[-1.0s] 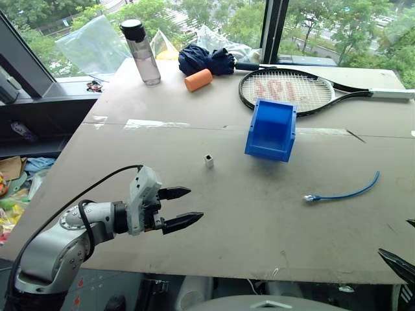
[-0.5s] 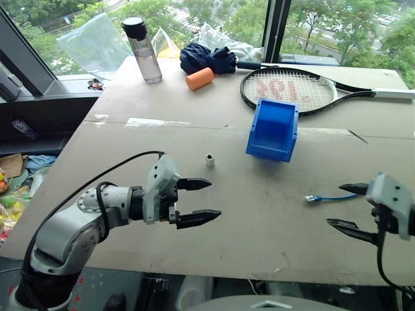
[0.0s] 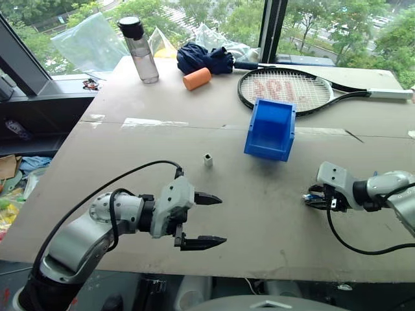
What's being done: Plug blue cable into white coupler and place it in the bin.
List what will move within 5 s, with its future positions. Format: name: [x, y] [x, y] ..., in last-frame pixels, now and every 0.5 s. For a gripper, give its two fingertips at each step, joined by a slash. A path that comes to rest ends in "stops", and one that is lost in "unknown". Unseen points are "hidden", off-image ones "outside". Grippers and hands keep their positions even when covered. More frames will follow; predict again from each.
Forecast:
blue network cable: [344, 194] [294, 185] [290, 187] [287, 189] [294, 181] [302, 176] [306, 174] [308, 172] [304, 170] [306, 170] [311, 169]
left gripper: [222, 201]/[227, 240] [221, 185]/[230, 220] [233, 187]/[239, 211] [245, 188]/[249, 202] [261, 183]/[263, 188] [263, 182]/[263, 187] [263, 182]/[263, 187] [262, 182]/[262, 187] [261, 183]/[262, 189] [263, 185]/[264, 190] [250, 177]/[253, 186]
right gripper: [308, 189]/[305, 203] [259, 174]/[257, 180] [269, 180]/[261, 188] [280, 186]/[266, 196] [280, 190]/[263, 199] [273, 182]/[263, 189] [270, 179]/[265, 183] [272, 178]/[268, 182] [274, 177]/[270, 179] [270, 179]/[266, 183] [270, 177]/[267, 180]

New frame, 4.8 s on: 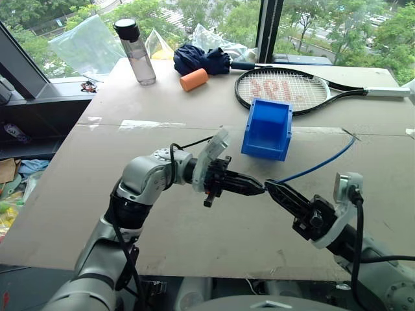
blue network cable: [309, 170] [314, 166] [319, 164] [313, 155] [290, 140] [269, 143] [260, 146] [251, 149] [261, 135] [271, 121] [277, 117]
white coupler: hidden hidden [208, 161] [221, 170] [241, 187] [244, 194] [245, 195] [245, 196] [252, 174] [260, 150] [264, 141]
left gripper: [264, 187]/[265, 192] [229, 162]/[236, 177] [209, 151]/[217, 167] [223, 167]/[226, 176] [244, 186]/[245, 196] [245, 191]/[247, 202] [246, 189]/[248, 202] [247, 187]/[250, 202] [232, 175]/[239, 195] [211, 171]/[223, 191] [189, 175]/[204, 194]
right gripper: [268, 179]/[265, 183] [273, 174]/[269, 177] [276, 171]/[273, 175] [268, 171]/[264, 175] [251, 173]/[248, 178] [248, 181]/[245, 186] [245, 183]/[243, 189] [243, 186]/[241, 192] [277, 175]/[269, 185] [321, 165]/[305, 181] [357, 177]/[337, 197]

